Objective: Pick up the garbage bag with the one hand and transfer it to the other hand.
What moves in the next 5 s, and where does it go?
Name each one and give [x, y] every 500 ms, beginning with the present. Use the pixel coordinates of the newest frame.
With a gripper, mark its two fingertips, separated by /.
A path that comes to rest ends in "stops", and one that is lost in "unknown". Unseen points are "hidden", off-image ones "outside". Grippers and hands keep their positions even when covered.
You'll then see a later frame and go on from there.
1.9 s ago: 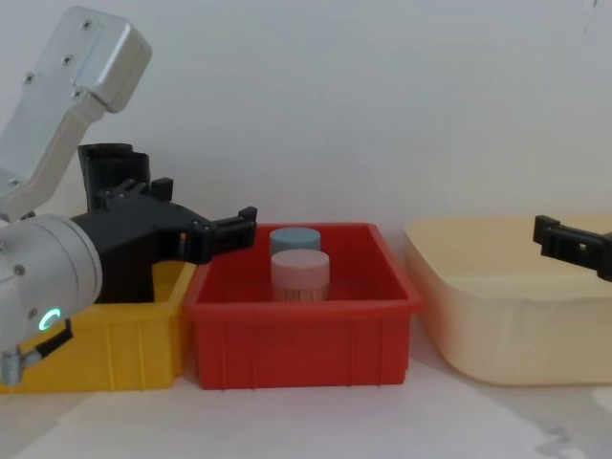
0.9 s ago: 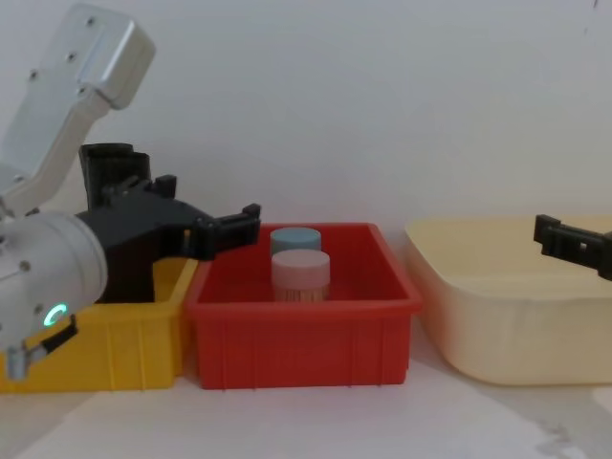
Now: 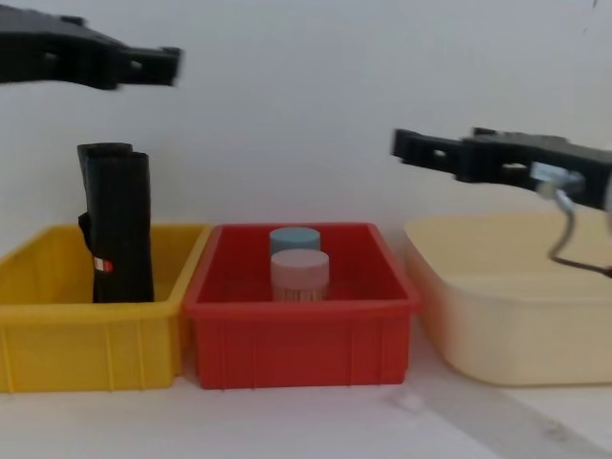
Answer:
left gripper: [176, 67]/[80, 32] outside outside outside outside [142, 187]/[111, 180] [154, 196]/[124, 189] [164, 199]/[134, 191] [167, 200]/[138, 191] stops
right gripper: [397, 143]/[476, 139] [281, 132]/[341, 131] [254, 148]/[312, 146] [282, 168]/[339, 165] [310, 187]/[366, 184] [335, 204]/[391, 200] [349, 210]/[407, 206] [335, 216]/[394, 211] [300, 225]/[360, 215] [277, 235]/[336, 222] [269, 253]/[327, 237]

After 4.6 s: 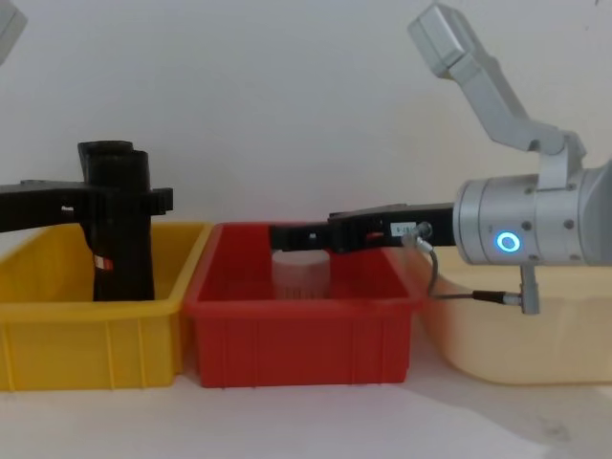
black garbage bag roll: [121, 243] [121, 243] [122, 243] [127, 243] [171, 177] [224, 94] [277, 11] [406, 3] [458, 41] [475, 58] [480, 63]
pink-lidded toothpick jar: [300, 301] [300, 301] [300, 301] [298, 302] [323, 244] [354, 171] [385, 98] [504, 83] [592, 125] hidden hidden
left gripper: [169, 200]/[140, 191] [169, 200]/[140, 191] [165, 199]/[142, 192] [157, 198]/[144, 193] [195, 141]/[185, 138] [246, 71]/[235, 69] [296, 0]/[286, 0] [427, 0]/[415, 0] [481, 1]/[467, 0] [500, 4]/[485, 1] [505, 9]/[491, 5]
right gripper: [274, 237]/[332, 224] [268, 257]/[325, 240] [268, 268]/[311, 251] [270, 270]/[291, 259] [296, 211]/[313, 202] [328, 137]/[345, 129] [361, 63]/[377, 55] [477, 51]/[493, 43] [571, 109]/[586, 98] [600, 142]/[610, 128] [563, 120]/[601, 108]

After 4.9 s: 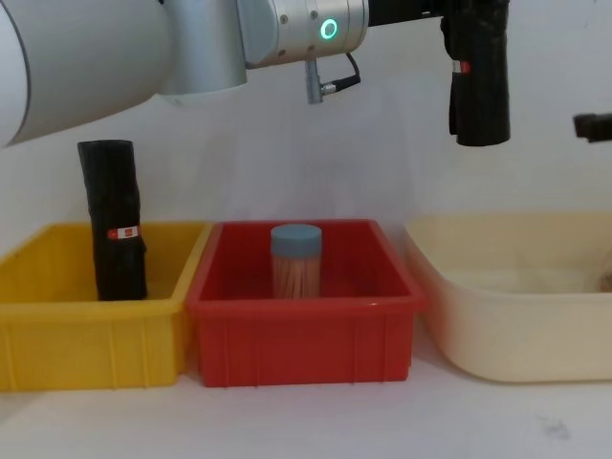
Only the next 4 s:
black garbage bag roll: [480, 63] [481, 65] [482, 66] [482, 66] [481, 66] [480, 66] [509, 69] [585, 77] [585, 185]
left gripper: [505, 9]/[491, 5] [507, 10]/[492, 6] [508, 11]/[493, 7] [508, 11]/[493, 7] [511, 6]/[493, 6] [515, 2]/[493, 6] [522, 0]/[490, 3] stops
right gripper: [578, 126]/[610, 115] [503, 95]/[555, 83] [465, 104]/[516, 90] [441, 99]/[491, 83] [442, 95]/[480, 83] [443, 91]/[468, 82] [473, 92]/[492, 85] [549, 99]/[566, 92] outside

